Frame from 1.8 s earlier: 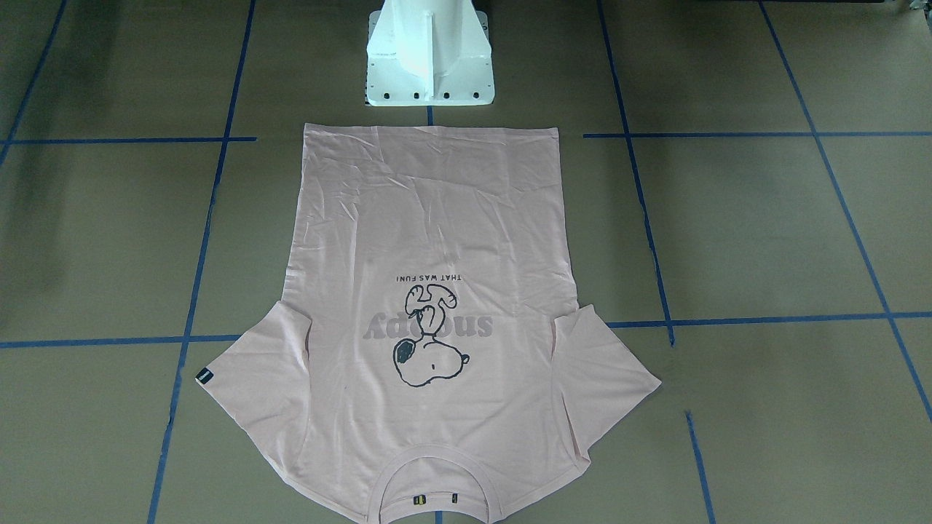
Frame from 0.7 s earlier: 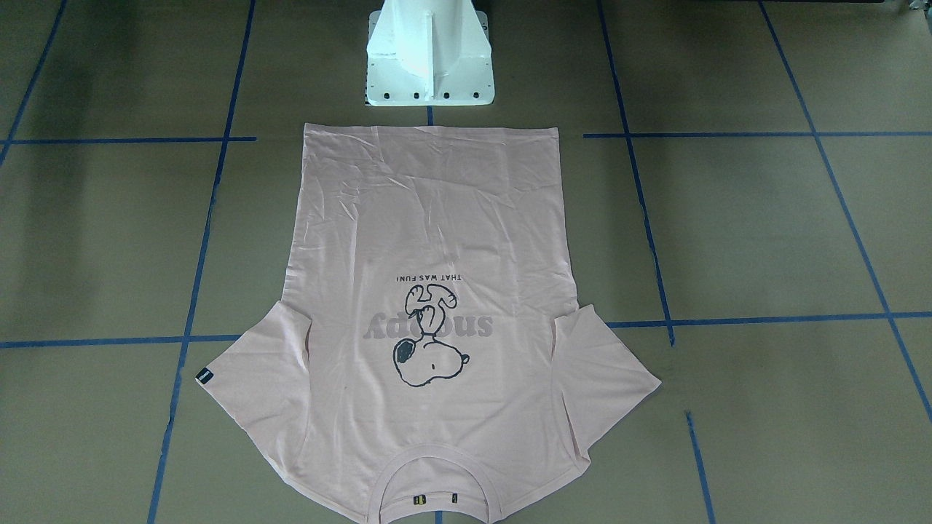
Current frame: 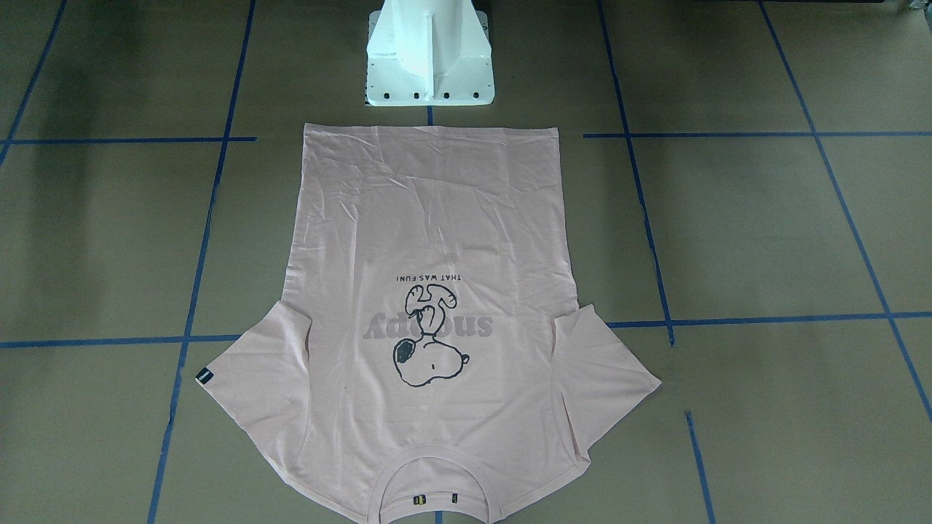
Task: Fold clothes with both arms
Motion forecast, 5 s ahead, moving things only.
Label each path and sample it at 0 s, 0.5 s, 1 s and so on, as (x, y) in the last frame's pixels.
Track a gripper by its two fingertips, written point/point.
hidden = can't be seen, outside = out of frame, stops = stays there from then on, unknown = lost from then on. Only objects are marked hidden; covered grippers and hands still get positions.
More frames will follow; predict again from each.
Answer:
robot's right gripper: outside (50, 282)/outside (183, 377)/(132, 374) (219, 398)/(175, 390) (223, 395)/(183, 387) (222, 393)/(188, 387) (212, 392)/(200, 389) (207, 390)/(207, 390) (225, 386)/(225, 386) (286, 376)/(286, 376) (325, 403)/(325, 403)

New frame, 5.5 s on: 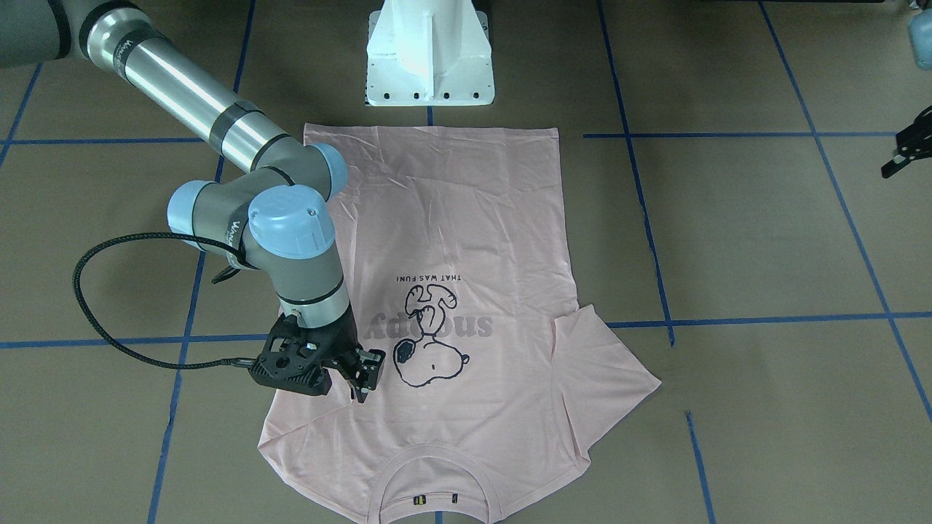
robot's left gripper: outside/(897, 174) (810, 283)/(756, 265) (719, 371)/(666, 361) (685, 391)/(643, 383) (668, 389)/(639, 383) (645, 388)/(644, 388) (569, 369)/(568, 369) (528, 374)/(528, 374) (532, 392)/(531, 392) (536, 385)/(514, 385) (534, 289)/(495, 280)
robot's right gripper: (362, 399)/(330, 392) (350, 298)/(298, 298) (333, 257)/(283, 260) (326, 252)/(276, 255) (325, 254)/(275, 256) (323, 256)/(273, 259) (325, 258)/(275, 261) (325, 259)/(275, 261) (327, 259)/(277, 261) (325, 252)/(275, 256) (344, 209)/(300, 209)

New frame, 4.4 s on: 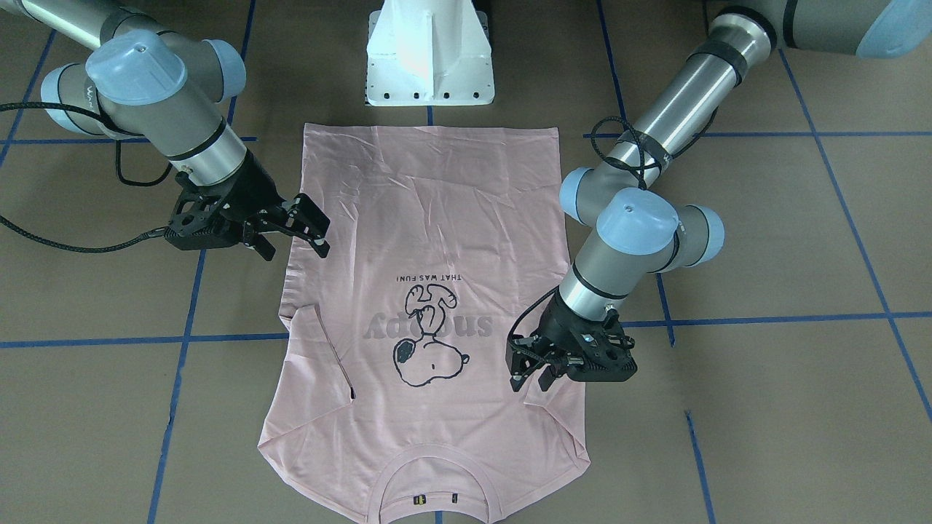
robot's left gripper: (536, 394)/(521, 394) (535, 303)/(496, 295) (541, 268)/(504, 258) (542, 268)/(506, 259) (541, 268)/(504, 258) (540, 267)/(502, 258) (541, 268)/(504, 259) (539, 233)/(505, 230) (543, 155)/(515, 160) (555, 139)/(529, 147) (561, 138)/(536, 147)
robot's right gripper: (326, 254)/(275, 257) (336, 219)/(290, 219) (365, 164)/(331, 159) (353, 137)/(322, 128) (333, 138)/(303, 127) (328, 137)/(301, 126) (316, 134)/(314, 133) (319, 127)/(319, 126) (324, 120)/(323, 120) stops

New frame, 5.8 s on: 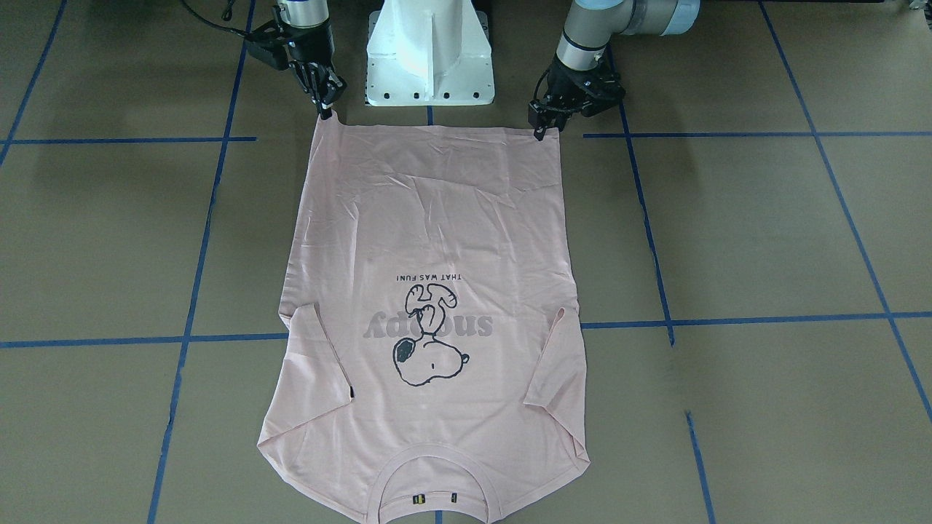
pink Snoopy T-shirt: (430, 326) (430, 326) (431, 324) (434, 319) (438, 314) (437, 332) (438, 342) (440, 348) stops
robot's left gripper: (560, 135)/(537, 144) (553, 139)/(549, 141) (545, 123)/(544, 123) (531, 72)/(530, 72) (525, 130)/(524, 130) (560, 210)/(559, 211) (596, 264)/(596, 264) (606, 356)/(606, 357) (604, 397)/(603, 398) (598, 402)/(595, 403) (593, 384)/(584, 388)
robot's right gripper: (326, 119)/(326, 118) (327, 118)/(326, 118) (325, 114)/(325, 114) (305, 88)/(305, 88) (314, 161)/(313, 160) (274, 251)/(273, 250) (270, 321)/(270, 321) (281, 417)/(281, 417) (279, 431)/(279, 430) (287, 435)/(284, 433) (305, 421)/(289, 408)

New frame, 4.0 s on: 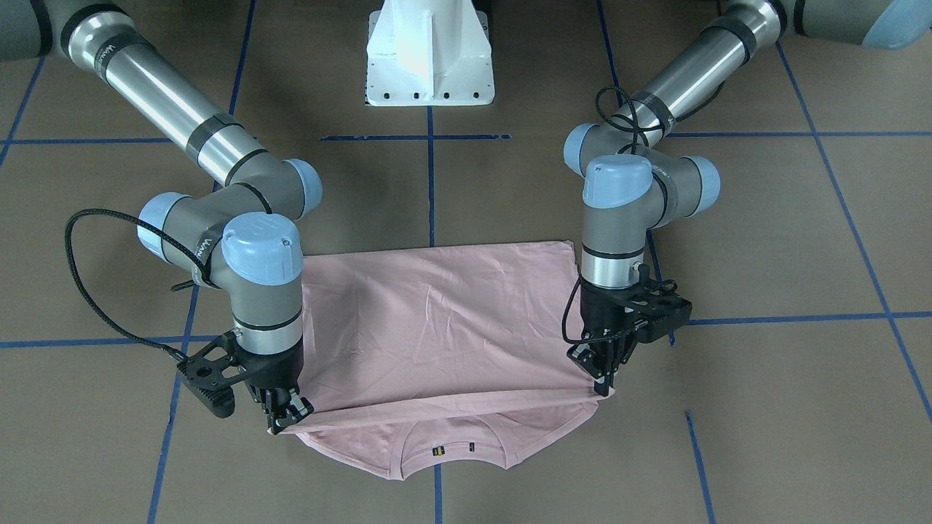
pink Snoopy T-shirt: (440, 351) (440, 351) (440, 351) (440, 351) (440, 351) (440, 351) (440, 351) (440, 351) (399, 294) (357, 233) (347, 208)
robot's left gripper: (604, 397)/(603, 398) (598, 402)/(595, 403) (593, 384)/(584, 388) (584, 357)/(566, 362) (582, 356)/(563, 360) (582, 356)/(564, 361) (585, 356)/(566, 362) (584, 356)/(566, 361) (583, 356)/(566, 361) (566, 346)/(547, 351) (544, 326)/(523, 328)
robot's right gripper: (279, 431)/(279, 430) (287, 435)/(284, 433) (305, 421)/(289, 408) (306, 311)/(272, 292) (301, 271)/(272, 252) (308, 274)/(280, 255) (310, 276)/(288, 261) (302, 267)/(299, 265) (292, 202)/(291, 201) (285, 85)/(285, 85) (293, 57)/(287, 54)

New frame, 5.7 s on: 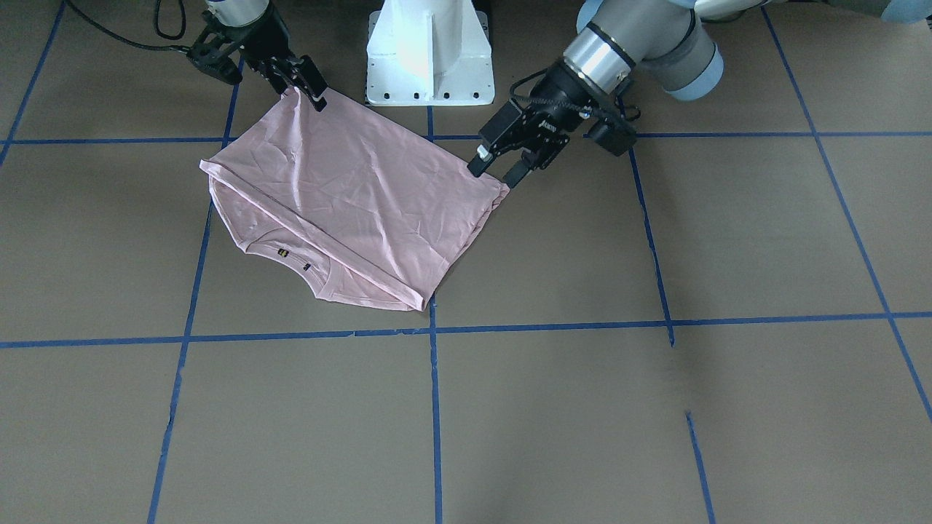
pink Snoopy T-shirt: (345, 202) (345, 202) (345, 202) (345, 202) (345, 202) (354, 208) (383, 226) (415, 264) (443, 300) (459, 320) (459, 320)
robot's left gripper: (505, 181)/(471, 168) (497, 153)/(463, 160) (510, 183)/(481, 194) (512, 189)/(488, 199) (509, 188)/(490, 196) (499, 190)/(498, 191) (526, 223)/(526, 223) (547, 333)/(546, 333) (580, 443)/(568, 449) (594, 386)/(570, 394) (587, 373)/(562, 379)
robot's right gripper: (323, 112)/(287, 97) (325, 138)/(291, 125) (337, 154)/(303, 140) (343, 162)/(308, 148) (344, 164)/(309, 149) (346, 166)/(311, 151) (346, 166)/(311, 151) (344, 166)/(309, 151) (349, 165)/(313, 151) (395, 186)/(361, 169) (417, 205)/(390, 185)

